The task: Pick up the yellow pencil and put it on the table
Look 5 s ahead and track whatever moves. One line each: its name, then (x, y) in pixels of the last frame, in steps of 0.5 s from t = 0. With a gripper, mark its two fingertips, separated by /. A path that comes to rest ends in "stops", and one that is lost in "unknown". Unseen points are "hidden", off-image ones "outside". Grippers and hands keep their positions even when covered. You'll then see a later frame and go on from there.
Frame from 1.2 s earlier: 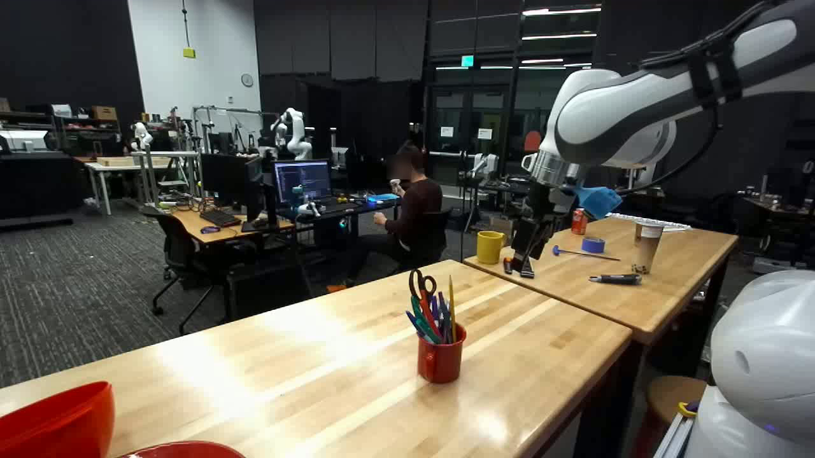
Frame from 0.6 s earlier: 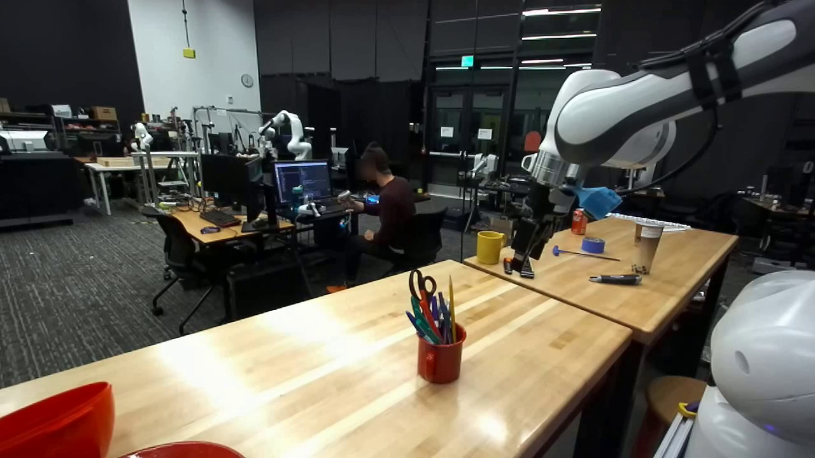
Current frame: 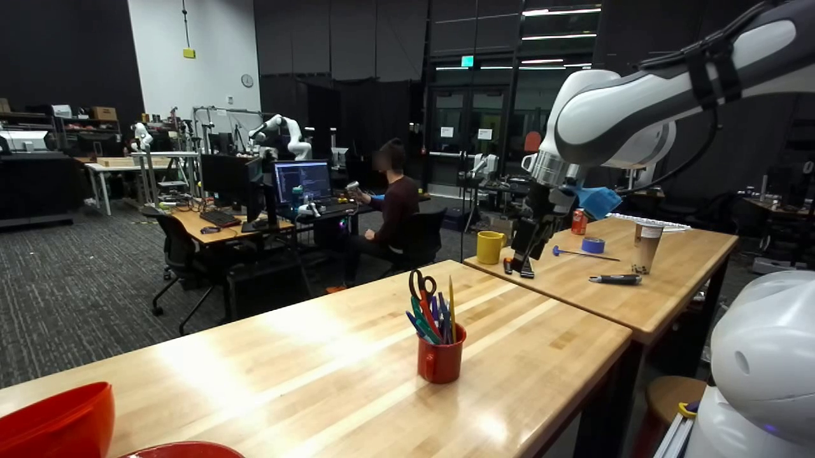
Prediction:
gripper: (532, 260)/(516, 271) (532, 260)/(516, 271) (532, 259)/(516, 271) (532, 259)/(516, 271) (527, 256)/(510, 269) (505, 250)/(485, 265) (482, 259)/(461, 274) (473, 271)/(452, 287) (465, 272)/(443, 288) (465, 277)/(446, 290) (459, 290)/(453, 294)

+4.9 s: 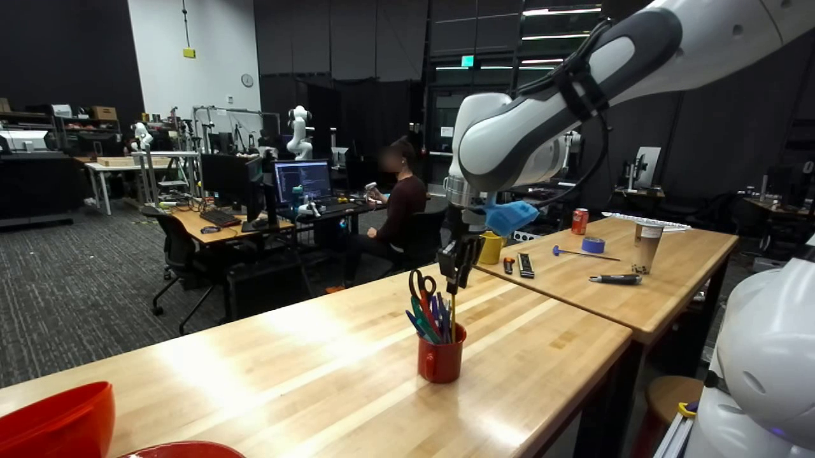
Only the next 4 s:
yellow pencil: (453, 319) (463, 319) (467, 305) (481, 277) (490, 274) (500, 271) (492, 288) (463, 324) (463, 314)
red mug with pens and scissors: (441, 354) (463, 346) (465, 345) stops
gripper: (461, 287)/(451, 294) (455, 292)/(453, 294) (456, 277)/(453, 279) (476, 237)/(474, 239) (490, 232)/(488, 234) (489, 241)/(487, 242) (494, 243)/(492, 244) (494, 237)/(483, 246) (485, 228)/(463, 244)

